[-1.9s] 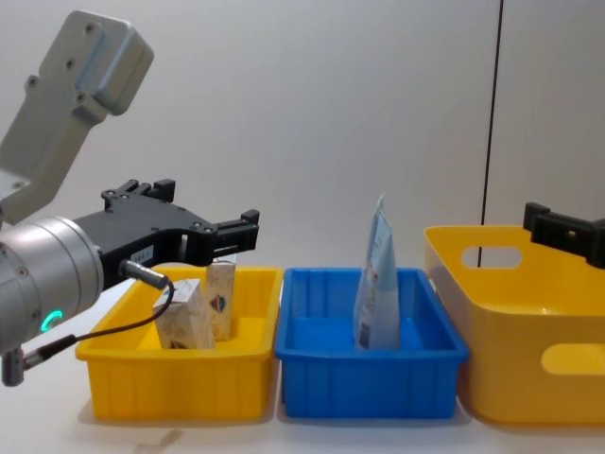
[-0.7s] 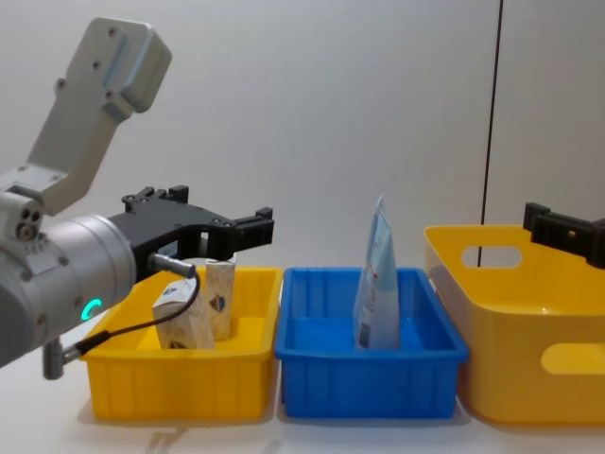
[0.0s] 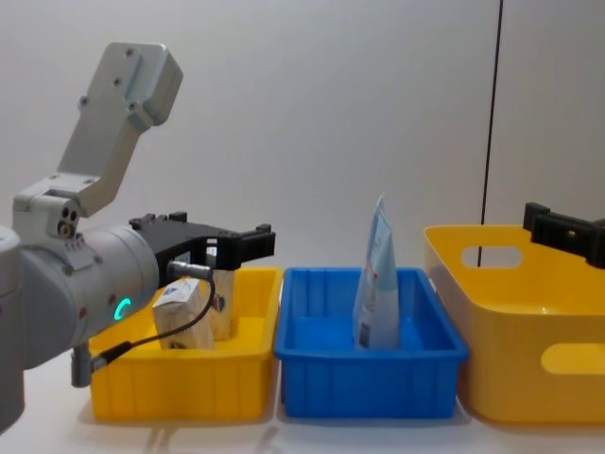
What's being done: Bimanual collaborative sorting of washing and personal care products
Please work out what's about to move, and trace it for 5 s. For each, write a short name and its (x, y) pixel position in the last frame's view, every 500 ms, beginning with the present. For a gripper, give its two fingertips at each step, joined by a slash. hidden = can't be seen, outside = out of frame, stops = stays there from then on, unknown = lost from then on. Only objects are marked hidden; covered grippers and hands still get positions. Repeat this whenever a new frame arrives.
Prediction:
left gripper: (265, 235)/(180, 221) (247, 256)/(161, 244) (229, 277)/(143, 267) (216, 286)/(130, 280) (208, 287)/(123, 287) (210, 291)/(128, 293) (213, 296)/(132, 299) (215, 301)/(136, 305) (215, 303)/(138, 307) (210, 298)/(137, 305) (205, 307)/(156, 309)

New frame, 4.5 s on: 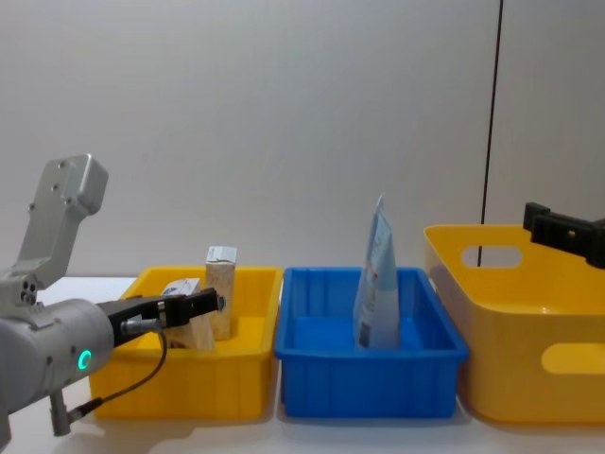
white leaf-patterned box: (185, 327) (187, 327) (188, 323) (186, 283) (199, 225) (227, 183) (267, 189) (306, 196) (332, 211) (336, 239) (337, 254)
left gripper: (210, 298)/(137, 305) (205, 307)/(156, 309) (203, 307)/(164, 307) (202, 265)/(162, 264) (216, 206)/(178, 200) (245, 162)/(210, 150) (284, 166)/(255, 148) (323, 171)/(299, 146) (348, 186)/(328, 155) (352, 215)/(332, 180) (353, 230)/(333, 193)
right gripper: (533, 217)/(603, 212) (533, 217)/(603, 212) (533, 217)/(603, 212) (533, 217)/(603, 212) (533, 217)/(603, 212) (533, 217)/(603, 212) (533, 217)/(603, 212) (533, 217)/(603, 212) (532, 215)/(603, 210) (530, 211)/(603, 206) (527, 199)/(601, 190)

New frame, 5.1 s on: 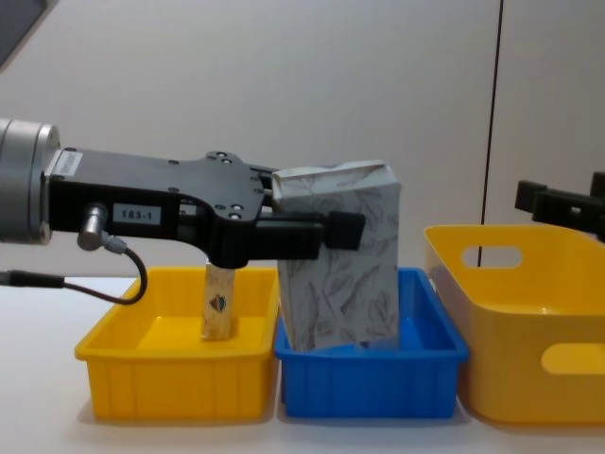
right gripper: (526, 196)/(600, 185) (528, 196)/(583, 180) (518, 209)/(547, 178) (494, 238)/(503, 189) (452, 273)/(454, 208) (412, 280)/(418, 214) (385, 295)/(391, 226) (357, 298)/(365, 227) (342, 300)/(350, 236) (330, 302)/(338, 246) (318, 304)/(326, 257)

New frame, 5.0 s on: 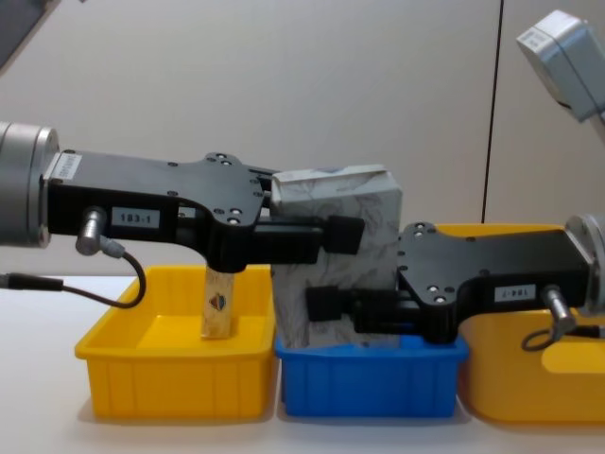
white leaf-patterned box: (336, 257) (362, 243) (388, 228) (435, 206) (502, 178) (546, 165) (576, 163) (597, 168) (600, 172) (586, 173) (572, 175)
left gripper: (351, 236)/(333, 197) (355, 242)/(329, 194) (359, 249)/(326, 191) stops
right gripper: (318, 304)/(326, 257) (342, 290)/(348, 247) (366, 276)/(370, 236) (409, 253)/(410, 218) (473, 221)/(473, 192) (517, 201)/(523, 178) (551, 194)/(564, 176) (578, 195)/(595, 182) (584, 198)/(601, 188) (567, 197)/(590, 190) (549, 197)/(579, 193)

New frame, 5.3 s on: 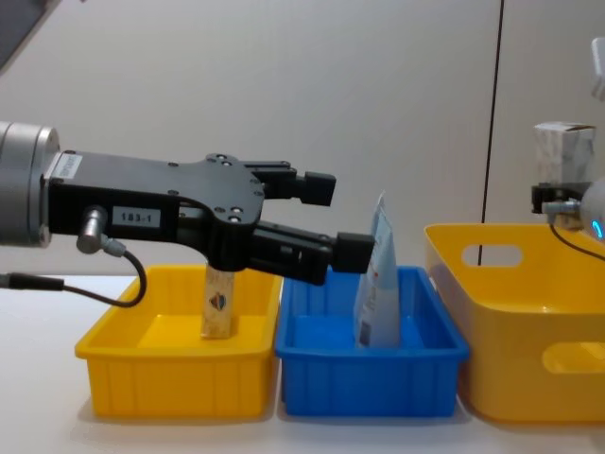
white leaf-patterned box: (564, 176) (552, 176) (527, 196) (515, 209) (573, 330) (572, 337) (571, 344) (570, 351) stops
right gripper: (539, 197)/(572, 194) (527, 193)/(562, 191) (505, 212)/(540, 210) (493, 225)/(528, 222) (480, 219)/(553, 213) (481, 202)/(552, 197) (481, 186)/(551, 182) (481, 169)/(550, 166) (451, 192)/(527, 185) (420, 214)/(503, 203) (389, 236)/(479, 221)

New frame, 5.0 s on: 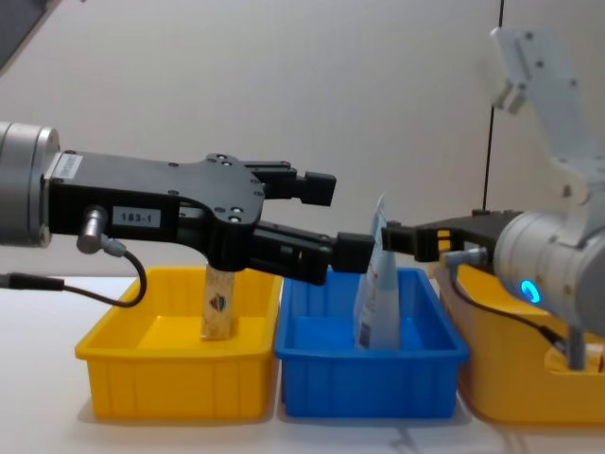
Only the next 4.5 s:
light blue and white pouch: (380, 295) (380, 295) (380, 295) (380, 295) (380, 295) (380, 295) (386, 296) (389, 287) (389, 262) (400, 207)
right gripper: (389, 236)/(479, 221) (372, 246)/(458, 227) (356, 254)/(439, 232) (348, 259)/(428, 234) (345, 262)/(419, 238) (349, 262)/(409, 241) (364, 258)/(393, 247) (370, 242)/(386, 236) (374, 206)/(391, 203) (392, 146)/(410, 143)

